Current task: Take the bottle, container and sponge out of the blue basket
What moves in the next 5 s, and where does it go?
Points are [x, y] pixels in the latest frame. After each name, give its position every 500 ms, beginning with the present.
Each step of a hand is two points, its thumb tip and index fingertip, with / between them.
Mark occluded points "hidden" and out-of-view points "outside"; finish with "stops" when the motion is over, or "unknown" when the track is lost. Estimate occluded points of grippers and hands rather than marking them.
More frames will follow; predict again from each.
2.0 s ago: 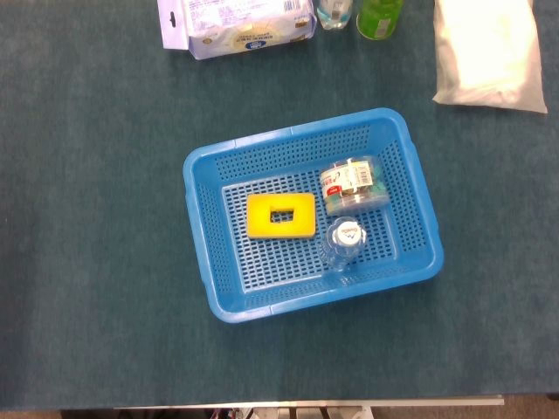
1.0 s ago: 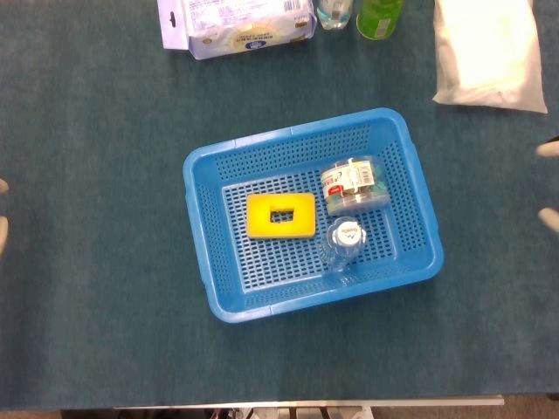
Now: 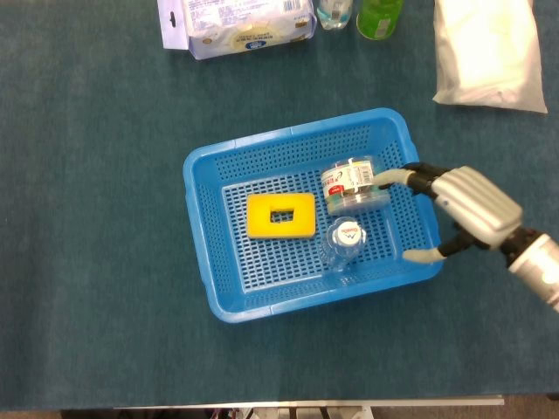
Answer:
clear water bottle with white cap: [343, 244] [343, 244] [343, 244] [343, 244] [339, 241] [341, 243] [377, 211] [485, 124] [466, 120] [448, 124] [444, 131]
right hand: [405, 255]/[375, 181] [369, 264]/[332, 198] [360, 264]/[323, 198] [354, 261]/[328, 213] [347, 258]/[326, 217] [349, 260]/[328, 220] [390, 232]/[368, 183] [493, 145]/[487, 91] [471, 134]/[464, 89] [451, 138]/[437, 98] [462, 139]/[459, 61]

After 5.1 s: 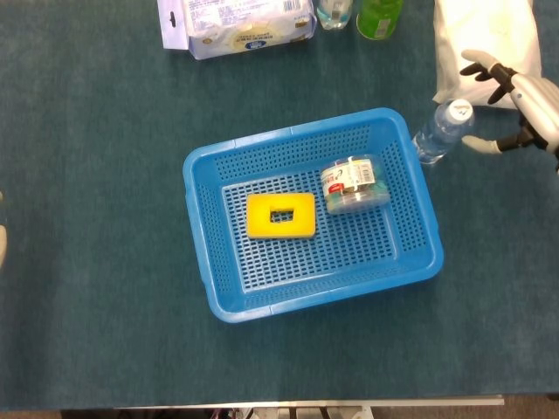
clear plastic container with label: [355, 184] [355, 184] [355, 184] [355, 184] [355, 184] [354, 185] [354, 190] [353, 197] [349, 194] [367, 190] [451, 175]
right hand: [465, 140]/[464, 54] [452, 171]/[430, 71] [421, 191]/[382, 99] [385, 202]/[339, 129] [375, 206]/[333, 151] [378, 205]/[337, 153] [371, 213]/[334, 164] [364, 219]/[332, 174] [361, 216]/[329, 171] [380, 214]/[351, 162] [459, 203]/[434, 145]

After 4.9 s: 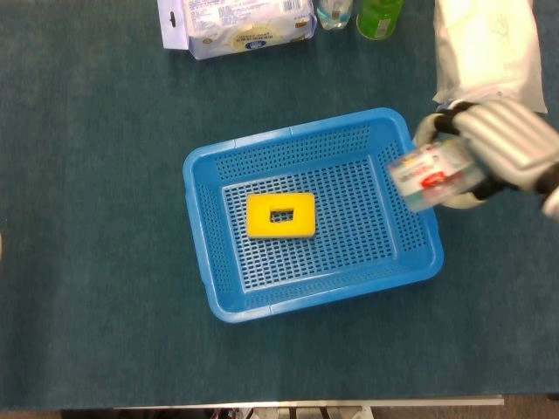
clear plastic container with label: [437, 174] [507, 182] [493, 193] [486, 196] [482, 186] stops
left hand: outside [11, 233]/[13, 202] [8, 235]/[8, 205] [8, 233]/[9, 202] [25, 226]/[28, 194] [65, 220]/[74, 188] [138, 229]/[154, 201] [195, 240]/[216, 210] [211, 238]/[246, 182] [244, 243]/[281, 189] [250, 247]/[288, 198]
right hand: [445, 202]/[419, 142] [514, 210]/[493, 155] [503, 214]/[479, 162] [498, 207]/[464, 143] [492, 200]/[459, 128] [508, 170]/[481, 88] outside outside [557, 166]/[548, 83] [557, 153]/[543, 66] outside

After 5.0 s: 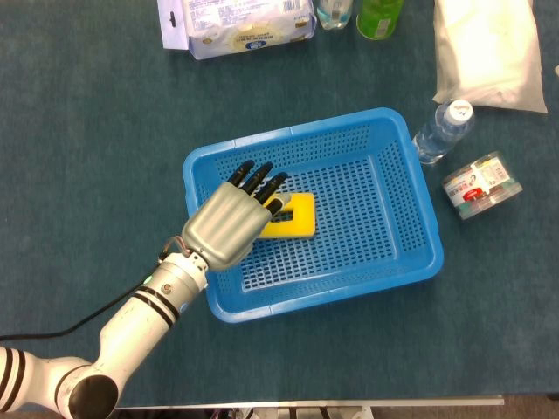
yellow sponge with hole: [280, 216] [280, 216] [269, 221] [251, 225] [246, 223] [246, 223] [246, 223] [246, 223] [244, 227] [242, 233] [242, 232]
blue plastic basket: [313, 216] [311, 216] [298, 226] [275, 233] [269, 233] stops
left hand: [250, 247]/[288, 198] [229, 246]/[273, 191] [204, 245]/[248, 182] [189, 240]/[227, 175] [208, 248]/[243, 189] [230, 254]/[263, 202] [232, 251]/[261, 204] [235, 250]/[267, 199] [232, 250]/[260, 203] [229, 254]/[257, 208] [227, 254]/[255, 205]

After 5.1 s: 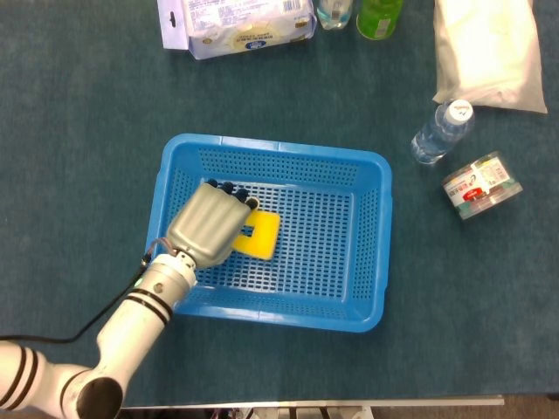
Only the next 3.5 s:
yellow sponge with hole: [242, 231] [214, 193] [155, 157] [119, 158] [126, 172] stops
left hand: [226, 254]/[254, 203] [196, 227]/[221, 164] [144, 196]/[156, 127] [107, 188]/[111, 121] [89, 181]/[91, 109] [51, 194]/[49, 128] [22, 228]/[15, 163] [16, 240]/[8, 177]

